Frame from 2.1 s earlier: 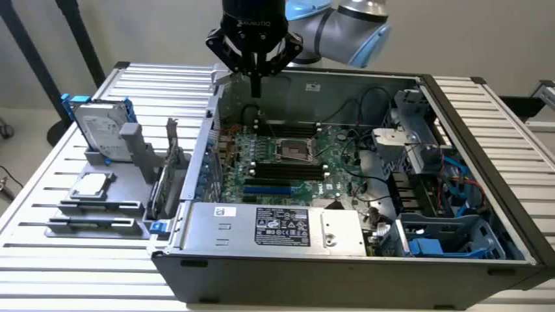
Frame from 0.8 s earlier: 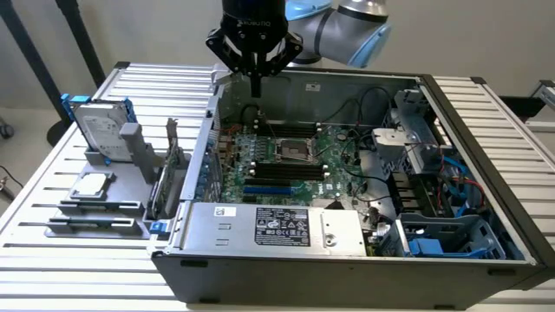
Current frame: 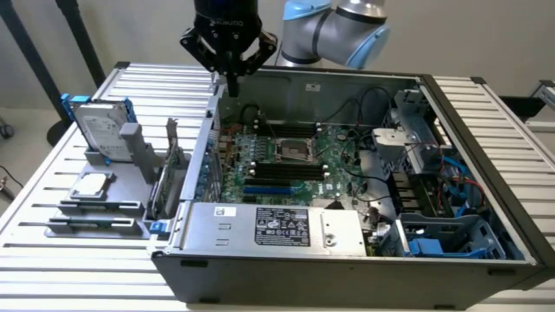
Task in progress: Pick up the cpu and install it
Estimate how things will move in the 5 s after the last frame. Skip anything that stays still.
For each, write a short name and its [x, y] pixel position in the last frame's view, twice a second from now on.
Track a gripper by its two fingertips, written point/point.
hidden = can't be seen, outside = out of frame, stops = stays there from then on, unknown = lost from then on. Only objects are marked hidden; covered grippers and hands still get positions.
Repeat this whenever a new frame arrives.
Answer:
gripper: [234, 94]/[234, 94] [219, 94]/[219, 94] [205, 95]/[204, 95] [190, 95]/[189, 95] [176, 96]/[175, 96] [161, 97]/[161, 97] [147, 97]/[146, 97] [132, 99]/[132, 99] [118, 100]/[118, 100] [104, 102]/[104, 102] [91, 104]/[90, 104]

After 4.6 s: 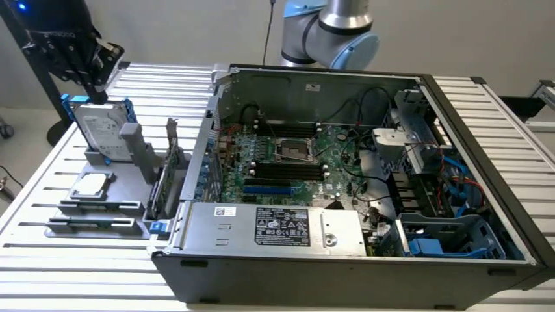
gripper: [102, 102]/[101, 102] [88, 104]/[87, 104] [74, 105]/[73, 105] [64, 106]/[64, 106] [64, 106]/[64, 106] [64, 106]/[64, 106] [64, 106]/[64, 106] [71, 106]/[57, 105] [77, 107]/[50, 104] [82, 110]/[48, 108] [85, 115]/[51, 112]

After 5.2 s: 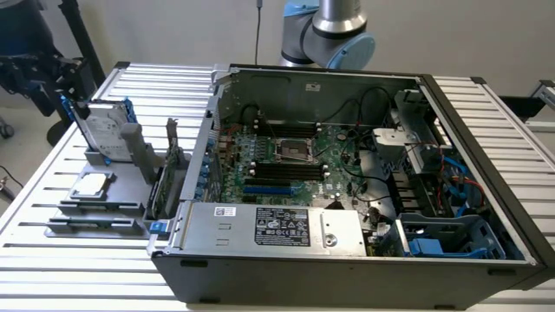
gripper: [86, 116]/[52, 114] [86, 121]/[54, 118] [84, 125]/[52, 122] [83, 129]/[51, 126] [82, 133]/[50, 131] [82, 139]/[51, 136] [83, 146]/[51, 143] [83, 153]/[52, 150] [85, 158]/[53, 156] [89, 161]/[58, 160] [95, 165]/[64, 163]

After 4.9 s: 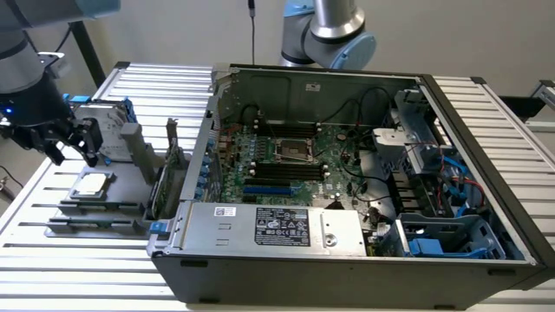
gripper: [94, 164]/[63, 163] [97, 167]/[66, 166] [100, 170]/[69, 170] [103, 173]/[72, 173] [103, 175]/[72, 175] [103, 178]/[73, 177] [104, 179]/[74, 178] [105, 181]/[75, 180] [107, 183]/[77, 182] stops

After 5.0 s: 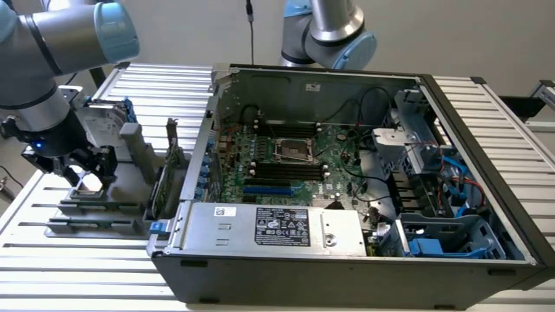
silver square CPU: [90, 185] [90, 185] [90, 185] [90, 185] [90, 185] [90, 185] [90, 185] [90, 185] [89, 183] [86, 177] [81, 169]
gripper: [108, 184]/[78, 183] [108, 184]/[78, 183] [108, 184]/[78, 183] [108, 185]/[78, 185] [108, 185]/[78, 185] [107, 186]/[80, 185] [105, 186]/[82, 185] [105, 186]/[82, 185] [104, 184]/[80, 183] [100, 178]/[75, 177] [95, 170]/[70, 169]

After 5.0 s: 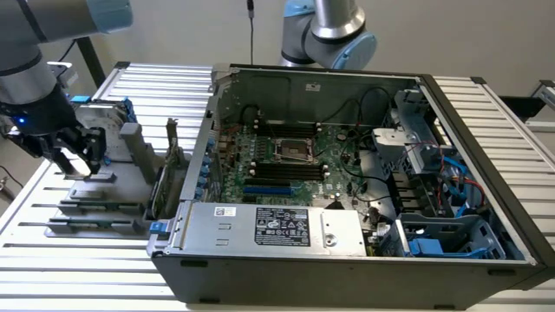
silver square CPU: [81, 169] [76, 160] [74, 151] [77, 142] [83, 131] [90, 121] [99, 109] [111, 102] [125, 100] [140, 101] [158, 101]
gripper: [95, 170]/[70, 169] [91, 162]/[65, 161] [89, 153]/[62, 152] [94, 144]/[65, 143] [101, 134]/[71, 133] [108, 123]/[78, 122] [117, 111]/[85, 110] [129, 104]/[97, 103] [144, 104]/[113, 102] [160, 104]/[129, 102] [176, 104]/[144, 102]

